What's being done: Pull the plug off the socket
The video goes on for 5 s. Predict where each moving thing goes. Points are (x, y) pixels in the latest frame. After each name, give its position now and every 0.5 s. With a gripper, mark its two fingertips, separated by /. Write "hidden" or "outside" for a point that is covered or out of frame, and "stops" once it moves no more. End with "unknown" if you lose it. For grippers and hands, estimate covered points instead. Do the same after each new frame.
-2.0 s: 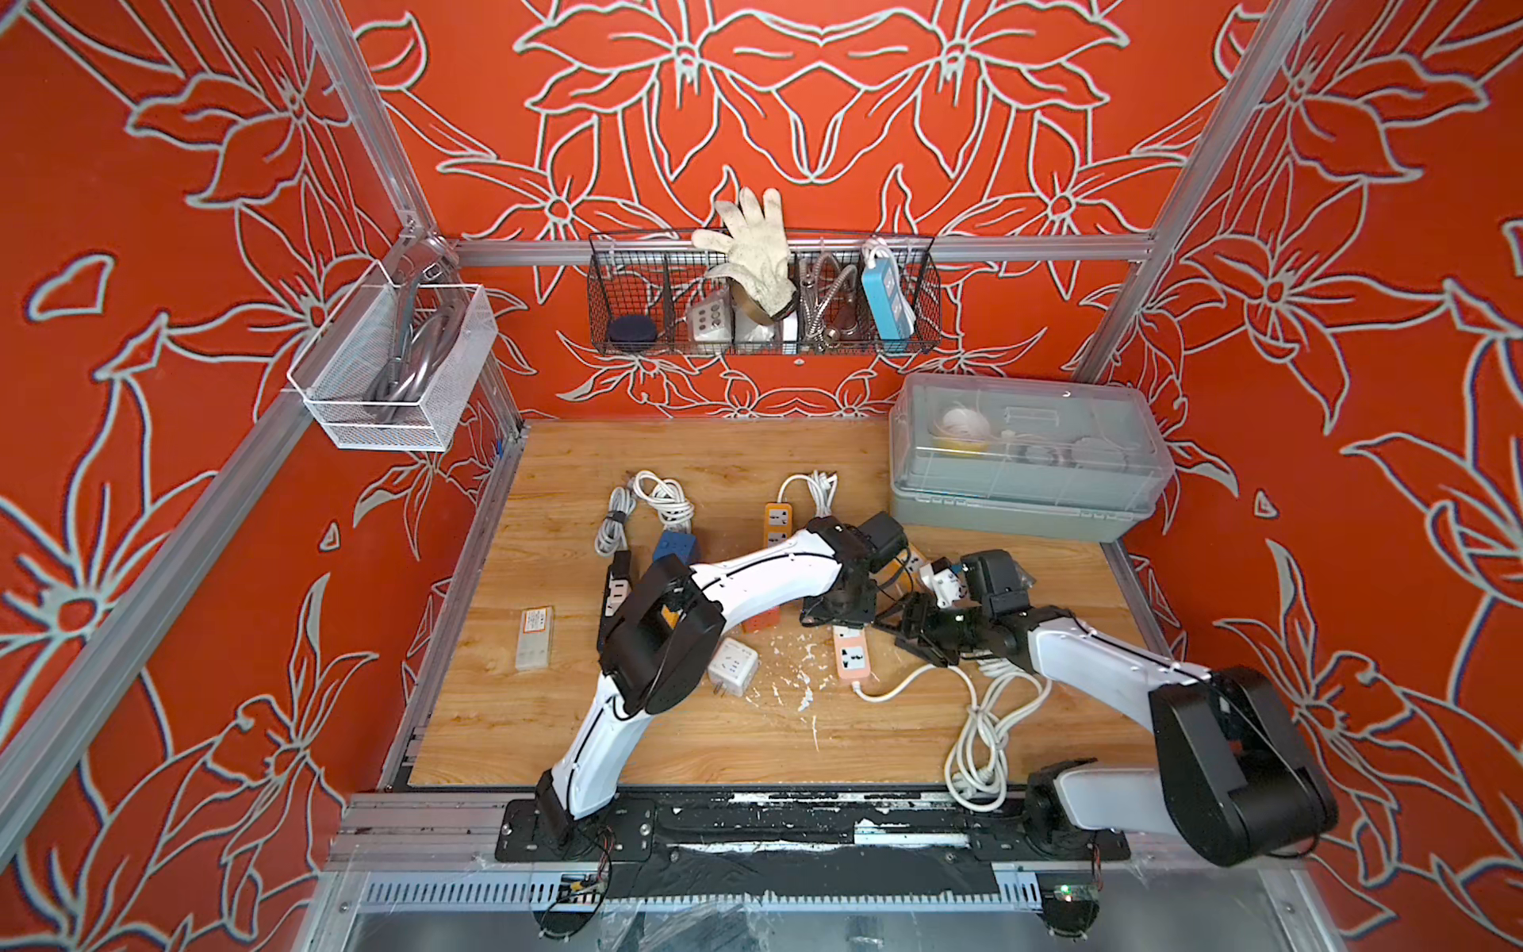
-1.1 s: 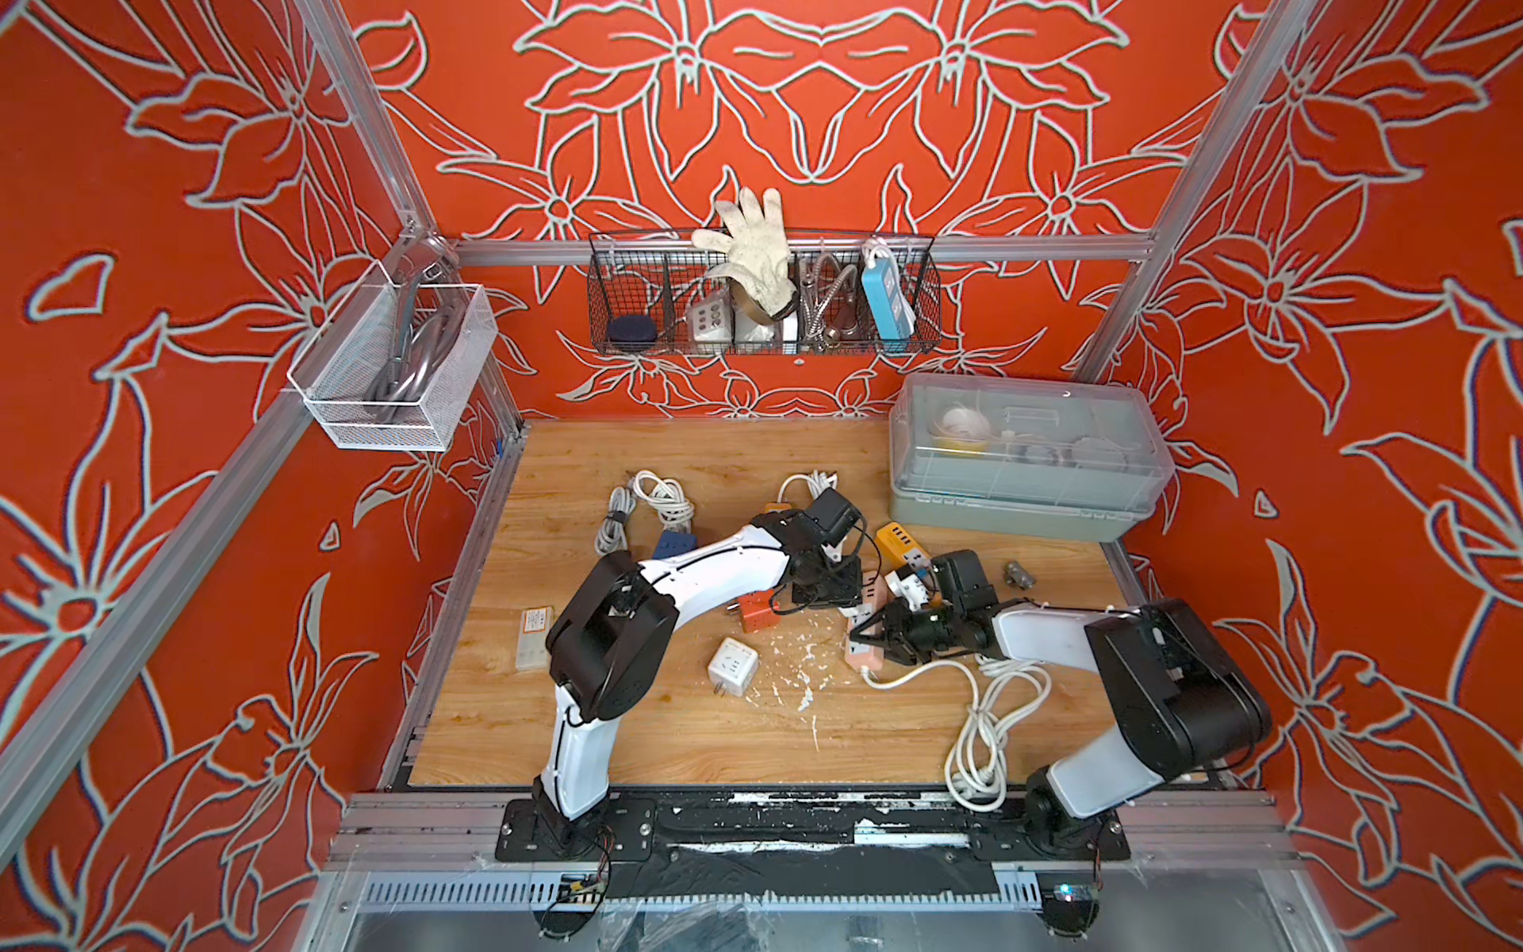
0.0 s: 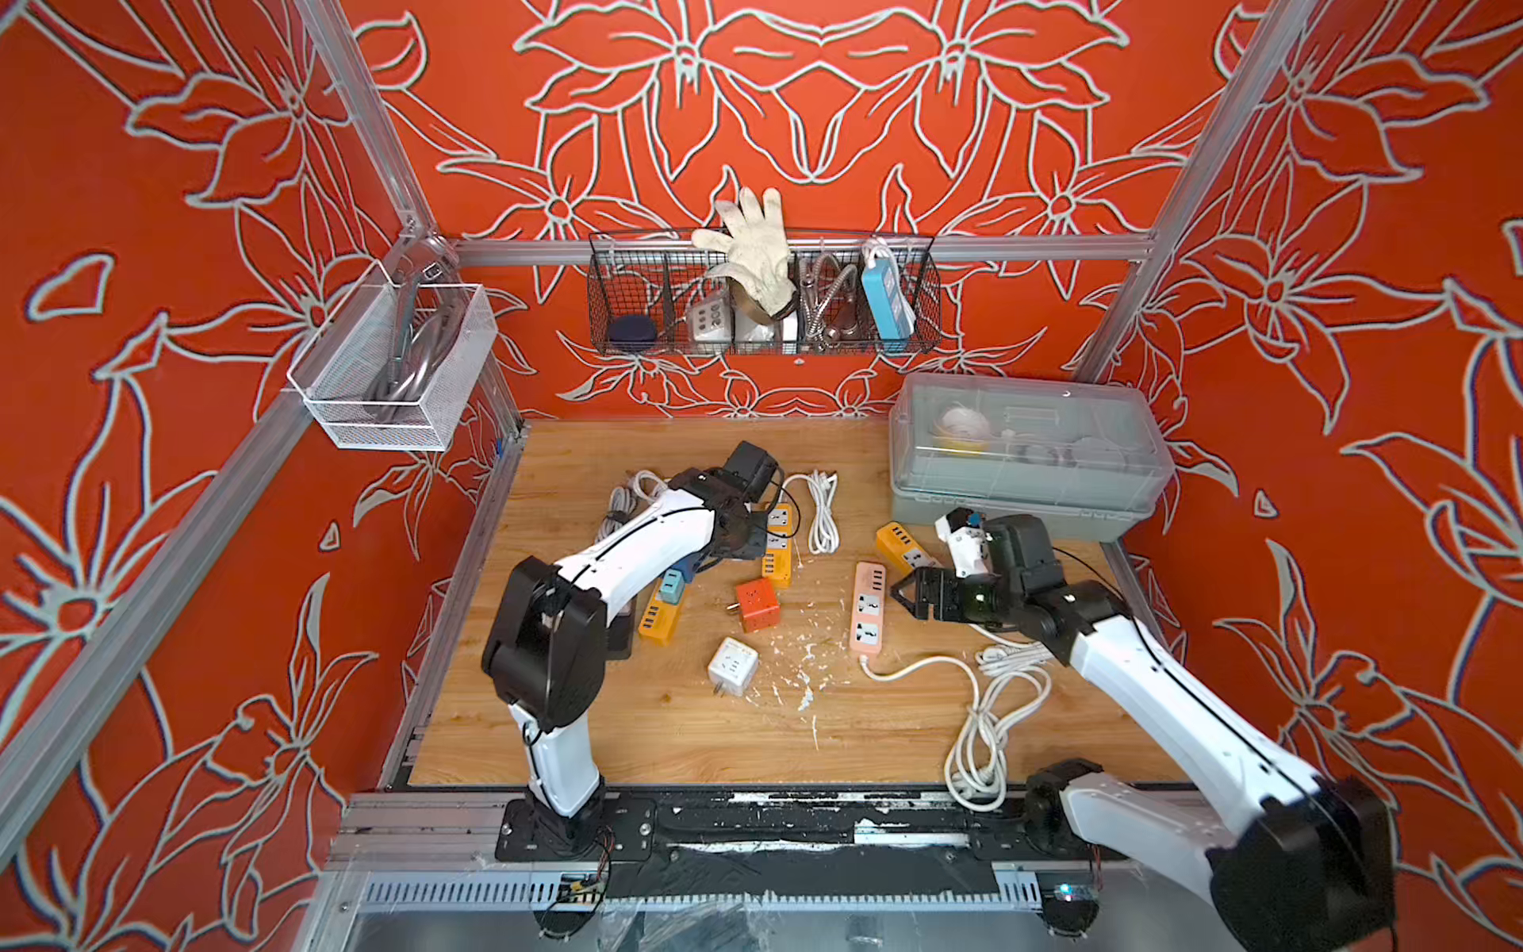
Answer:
orange power strip with long cord: (911, 562) (911, 562) (911, 562) (911, 562) (911, 563) (909, 569) (907, 593) (909, 628) stops
small pink plug: hidden (930, 571) (930, 571) hidden hidden hidden hidden hidden hidden (916, 626) (919, 626)
robot's left gripper: (732, 542)/(747, 543) (736, 533)/(750, 533) (728, 532)/(757, 530) (724, 577)/(764, 573) (724, 610)/(770, 595) (710, 631)/(742, 602) (760, 633)/(788, 604) (843, 627)/(869, 607) (891, 646)/(914, 632) (899, 646)/(919, 632) (894, 641)/(907, 632)
robot's right gripper: (893, 591)/(933, 594) (928, 588)/(969, 593) (930, 579)/(975, 584) (916, 567)/(962, 555) (923, 591)/(956, 575) (914, 570)/(932, 561) (926, 618)/(942, 612) (919, 651)/(939, 649) (924, 652)/(950, 651) stops

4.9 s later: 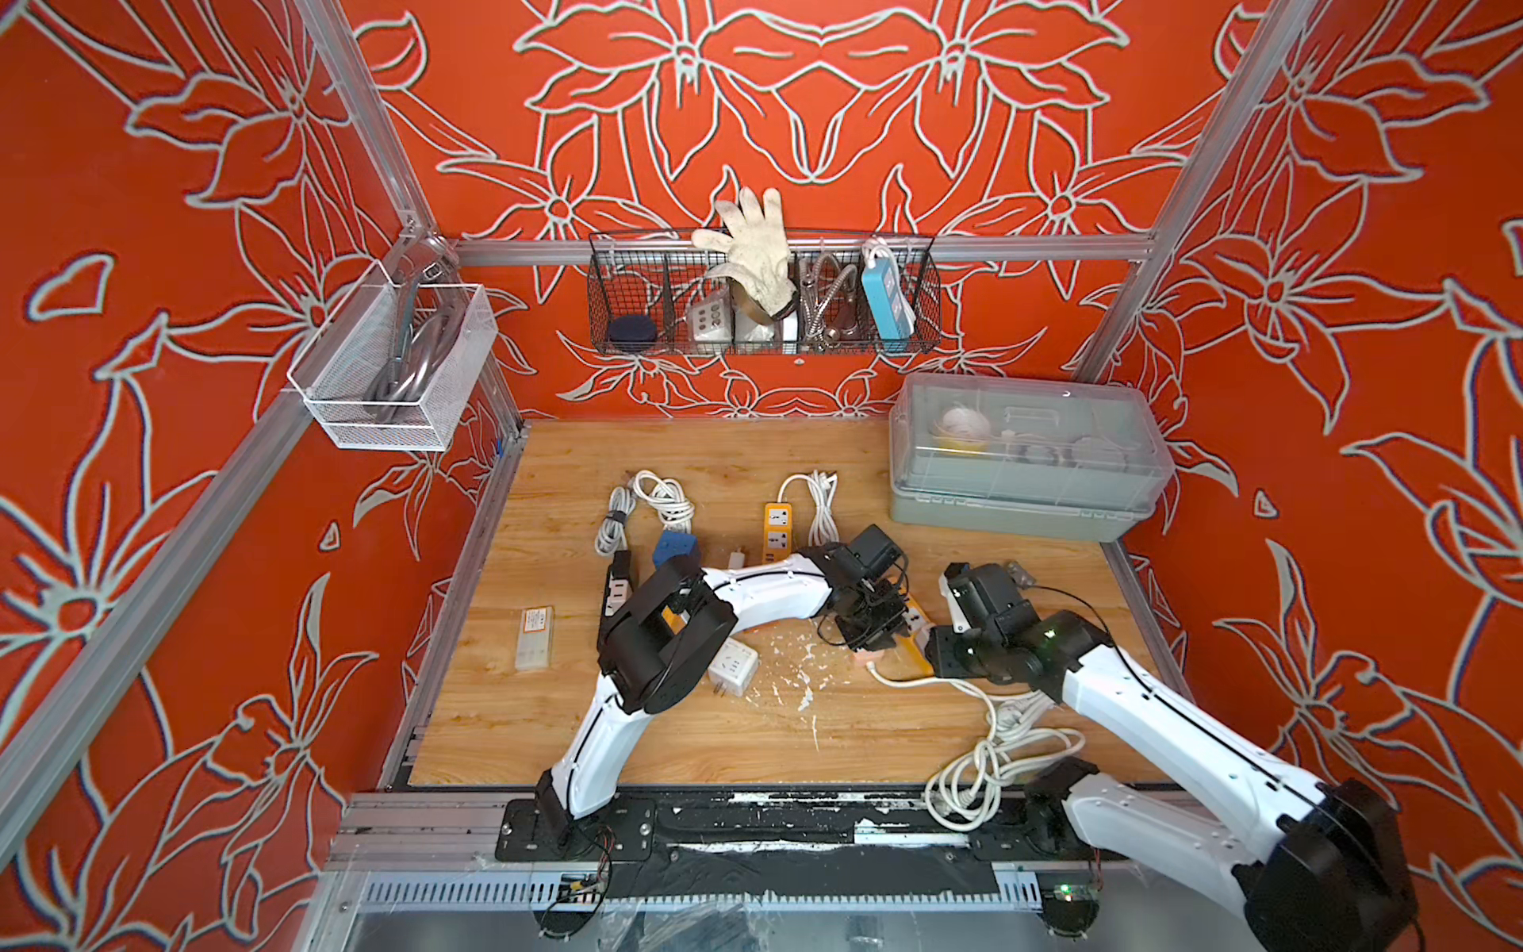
small pink plug: (919, 626) hidden hidden hidden hidden (958, 599) (953, 583) stops
robot's left gripper: (895, 642)/(907, 632) (894, 640)/(907, 630) (898, 630)/(909, 622) (894, 630)/(904, 624) (892, 608)/(921, 600) (735, 599)/(792, 612) (680, 630)/(737, 634) (674, 619)/(733, 624) (679, 625)/(742, 628) (673, 640)/(734, 634) (674, 608)/(734, 604)
robot's right gripper: (928, 652)/(954, 651) (915, 643)/(936, 638) (914, 640)/(930, 637) (918, 615)/(935, 614) (974, 613)/(991, 616) (952, 593)/(961, 604) (950, 567)/(960, 586) (973, 545)/(996, 569) (955, 591)/(967, 612) (875, 630)/(898, 641) (883, 617)/(907, 621)

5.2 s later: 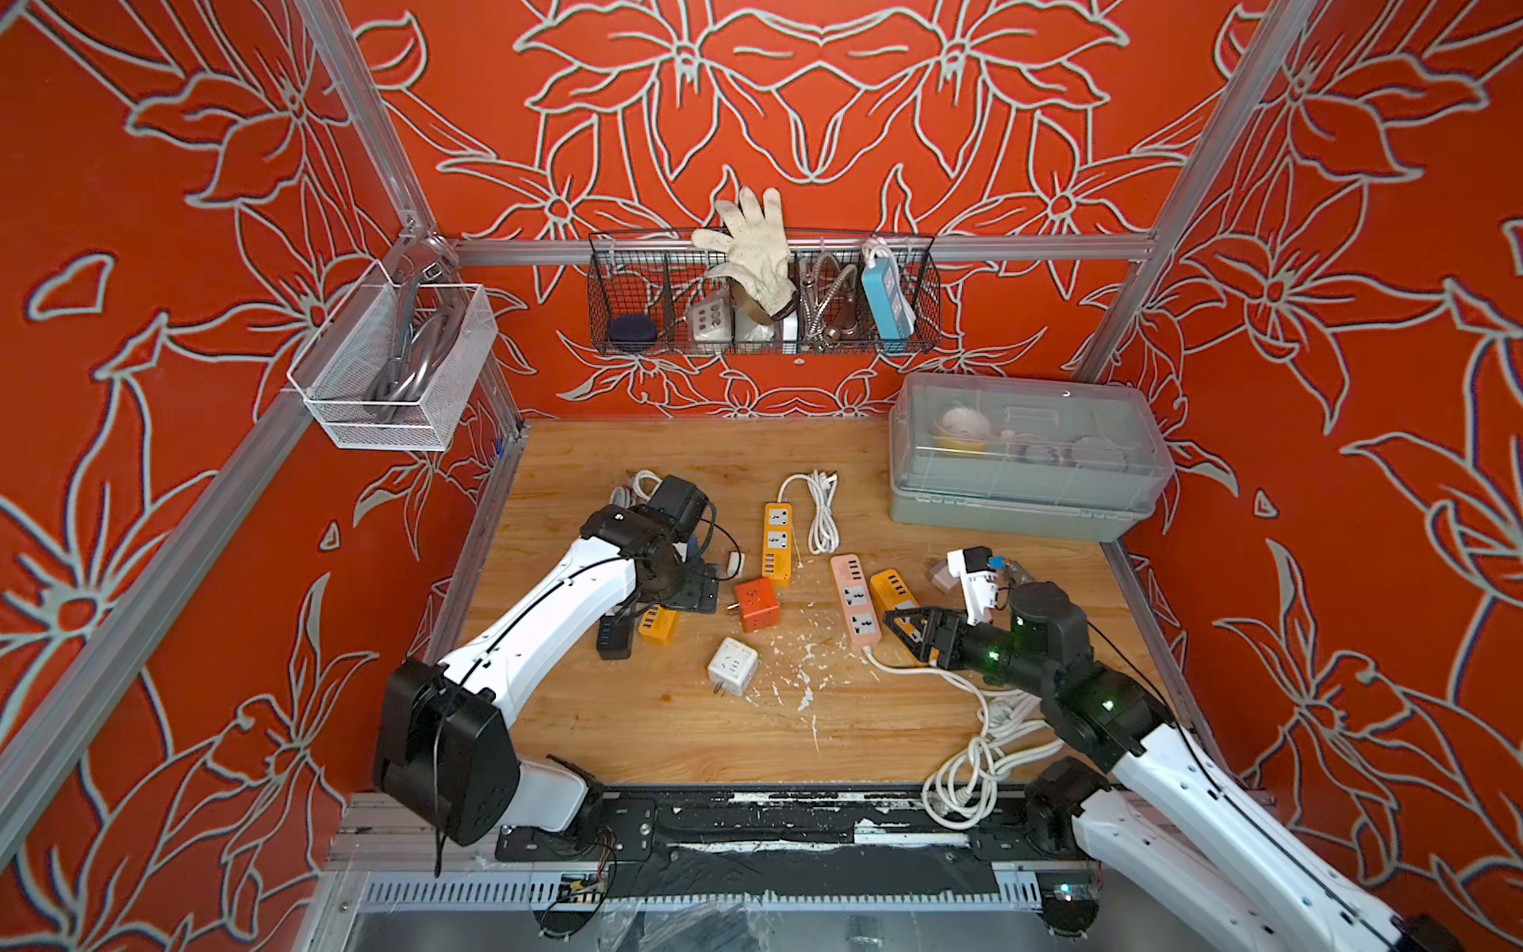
orange power strip with coiled cord: (666, 597) (666, 597) (666, 597) (668, 599) (672, 601) (675, 601) (679, 600) (711, 612) (759, 632) stops
red cube adapter: (757, 605) (757, 605) (757, 605) (757, 605) (757, 605) (757, 605) (757, 605) (771, 605) (798, 602) stops
white cube adapter: (733, 666) (733, 666) (733, 666) (733, 666) (733, 666) (733, 666) (733, 666) (742, 680) (757, 700) stops
robot's left gripper: (646, 593)/(707, 598) (648, 590)/(697, 608) (651, 596)/(691, 606) (659, 606)/(694, 608) (699, 618)/(722, 615) (673, 599)/(713, 604) (671, 585)/(694, 589) (710, 602)/(725, 599) (765, 624)/(792, 614) (736, 599)/(781, 588) (685, 646)/(720, 619)
robot's right gripper: (884, 617)/(909, 619) (884, 619)/(910, 620) (881, 619)/(907, 621) (877, 617)/(903, 619) (877, 615)/(903, 617) (885, 619)/(911, 621) (885, 623)/(910, 626) (885, 626)/(911, 630) (887, 626)/(913, 629) (868, 628)/(891, 631) (782, 628)/(815, 613)

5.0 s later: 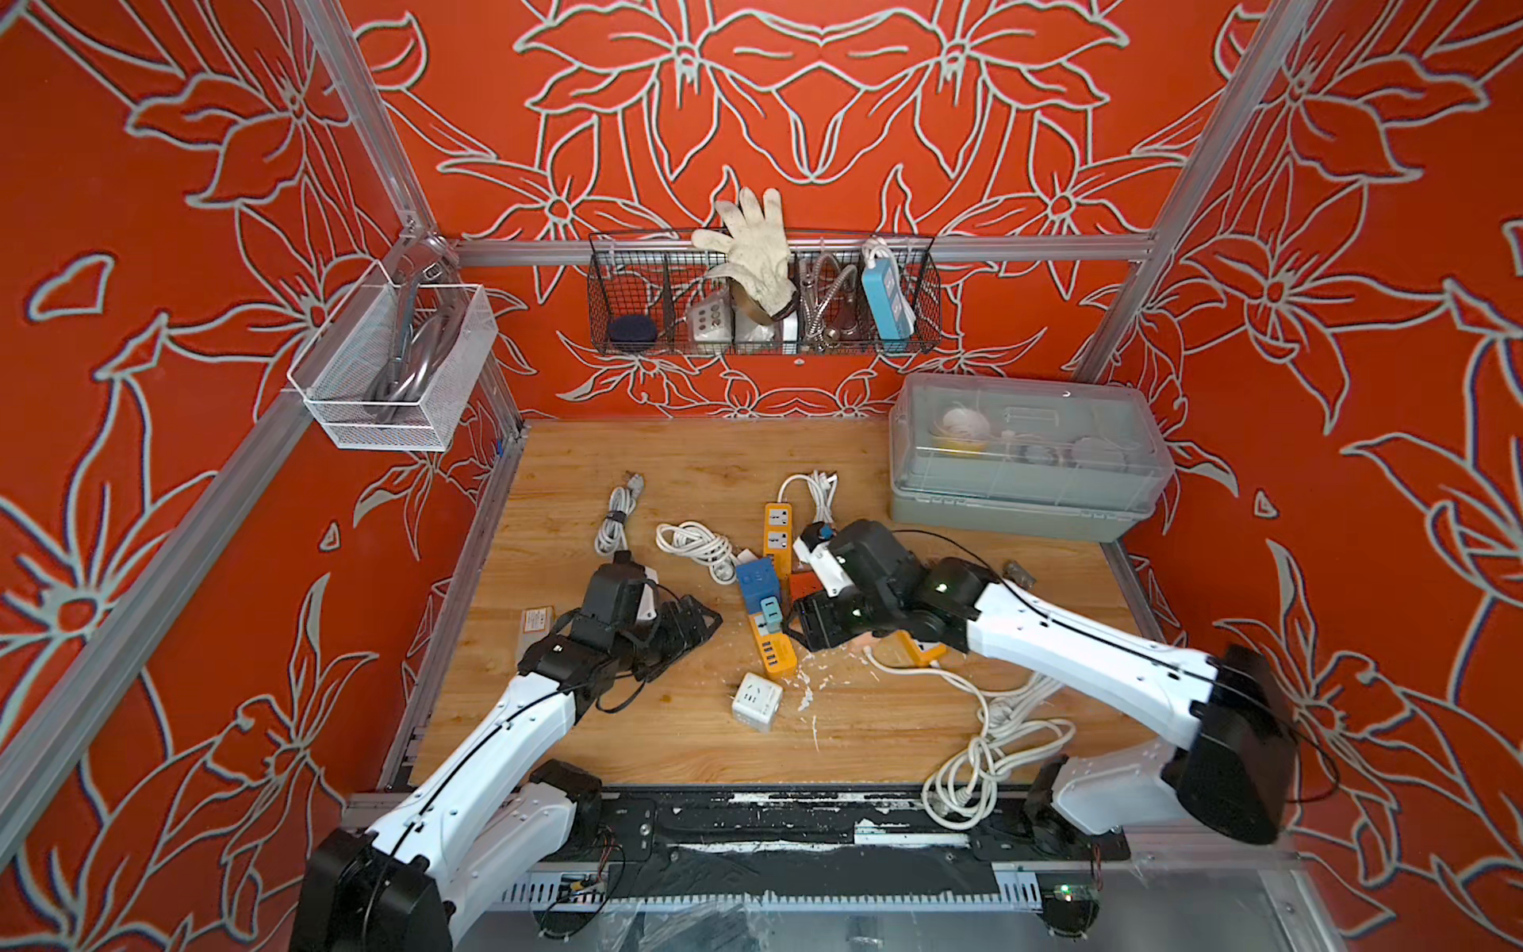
teal plug: (771, 616) hidden hidden hidden hidden hidden hidden hidden (833, 614) (861, 661) (877, 699)
robot's left gripper: (685, 646)/(720, 619) (692, 661)/(722, 628) (697, 656)/(722, 629) (727, 645)/(743, 625) (741, 644)/(754, 626) (750, 639)/(759, 625) (753, 637)/(761, 624) (753, 633)/(762, 621) (732, 616)/(754, 599) (730, 632)/(762, 622) (689, 649)/(731, 626)
robot's right gripper: (782, 628)/(815, 613) (760, 623)/(795, 605) (759, 618)/(781, 606) (769, 618)/(785, 611) (768, 619)/(783, 612) (768, 616)/(783, 609) (769, 614)/(784, 607) (783, 619)/(799, 614) (857, 611)/(873, 610) (880, 670)/(889, 676) (880, 698)/(892, 705)

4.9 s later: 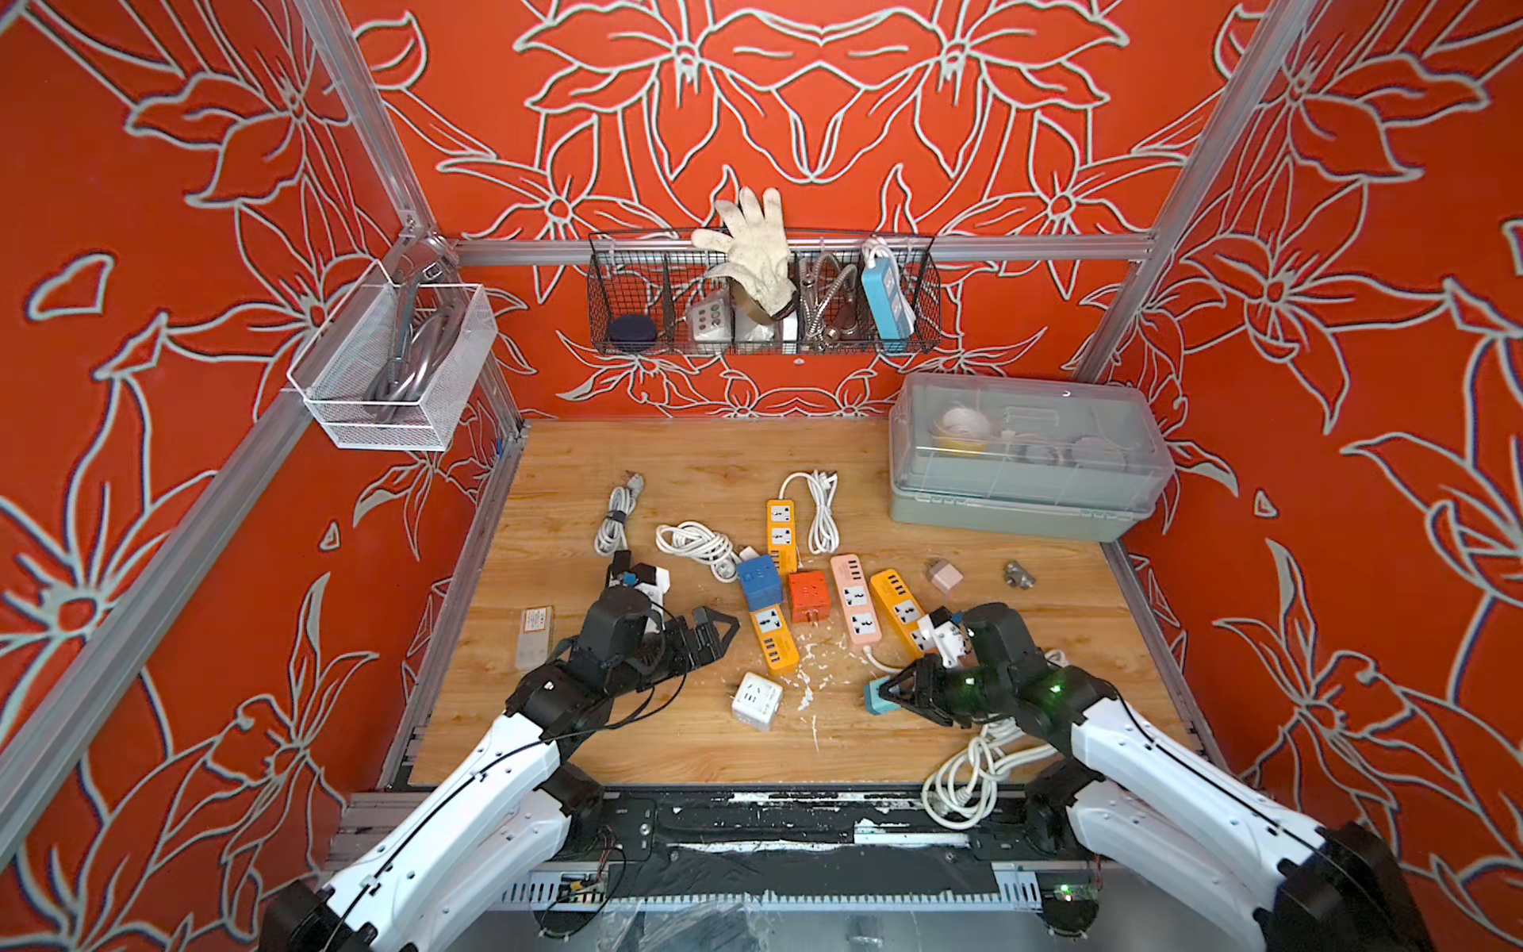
robot's left gripper: (693, 644)/(737, 624) (685, 650)/(728, 625) (683, 648)/(725, 624) (680, 657)/(722, 630) (662, 662)/(705, 632) (651, 663)/(697, 635) (650, 663)/(697, 635) (710, 666)/(744, 635) (747, 649)/(761, 634) (757, 645)/(767, 634) (763, 648)/(772, 637)
robot's right gripper: (882, 692)/(892, 699) (869, 700)/(890, 709) (886, 669)/(912, 672) (834, 633)/(858, 640) (762, 596)/(802, 588) (735, 579)/(780, 564) (746, 590)/(782, 574) (748, 596)/(784, 584) (746, 597)/(782, 589) (752, 591)/(788, 584) (762, 588)/(799, 584)

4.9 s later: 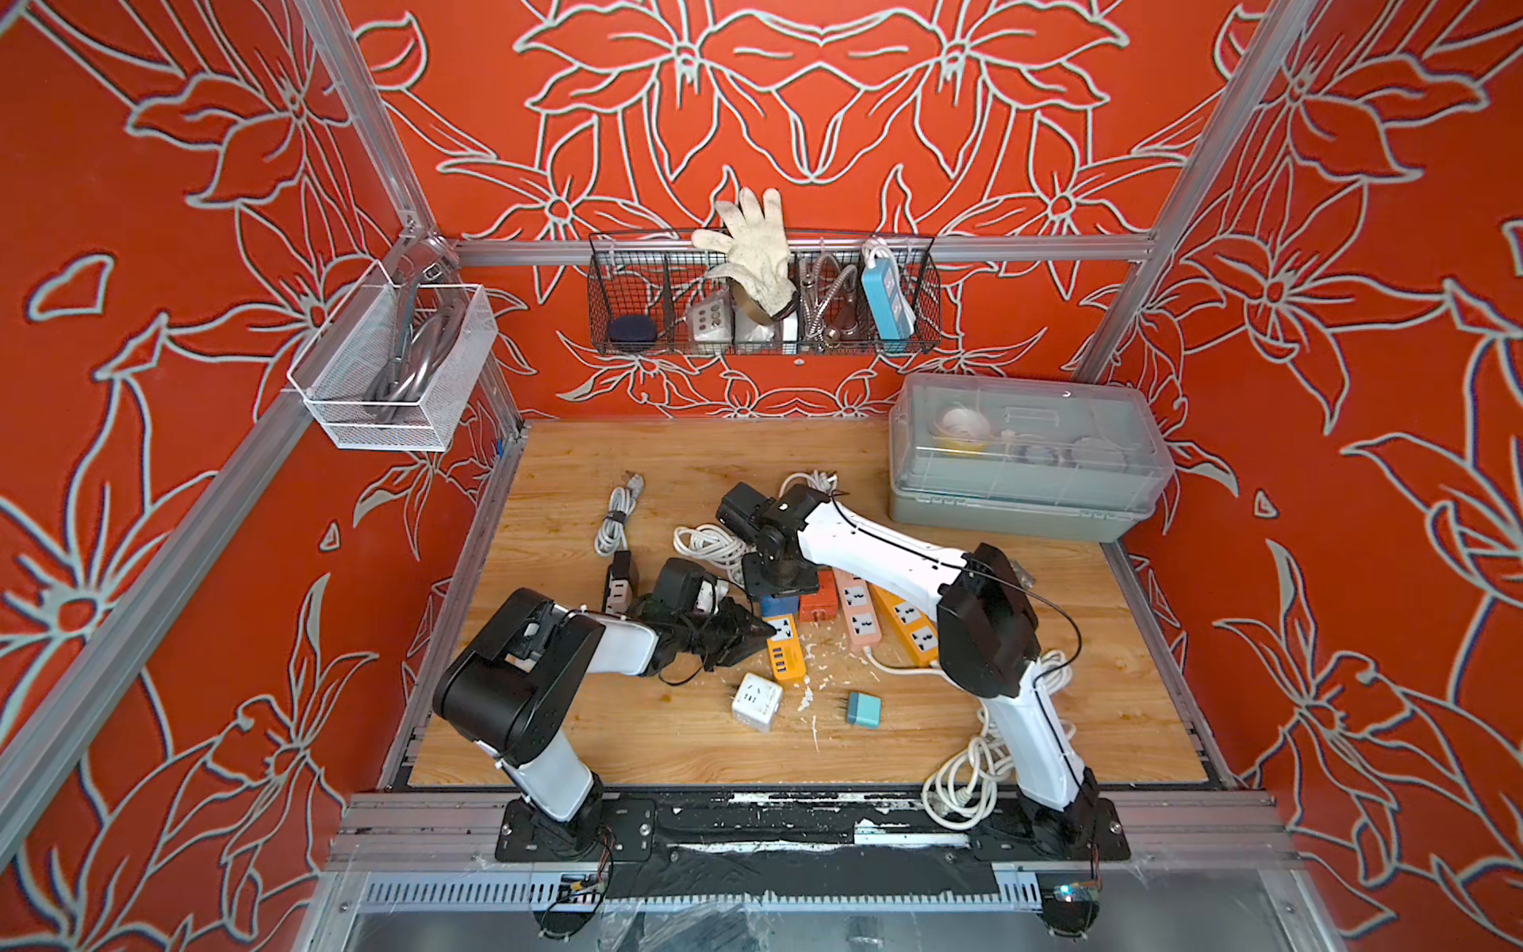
blue cube adapter: (776, 593) (783, 593) (792, 595) (792, 595) (798, 561) (883, 569) (949, 599) (966, 609) stops
robot's left gripper: (762, 649)/(771, 638) (767, 647)/(776, 636) (772, 651)/(781, 640) (772, 649)/(780, 638) (774, 654)/(782, 643) (752, 627)/(765, 615) (740, 579)/(765, 562) (727, 621)/(758, 615) (708, 651)/(740, 646) (705, 699)/(739, 692) (727, 701)/(760, 693)
robot's right gripper: (759, 591)/(796, 586) (764, 594)/(801, 589) (774, 589)/(812, 588) (771, 595)/(809, 591) (773, 537)/(811, 540) (882, 559)/(921, 566) (962, 604)/(987, 632) (958, 593)/(981, 623) (981, 581)/(1015, 609) (919, 604)/(933, 620) (901, 622)/(912, 635)

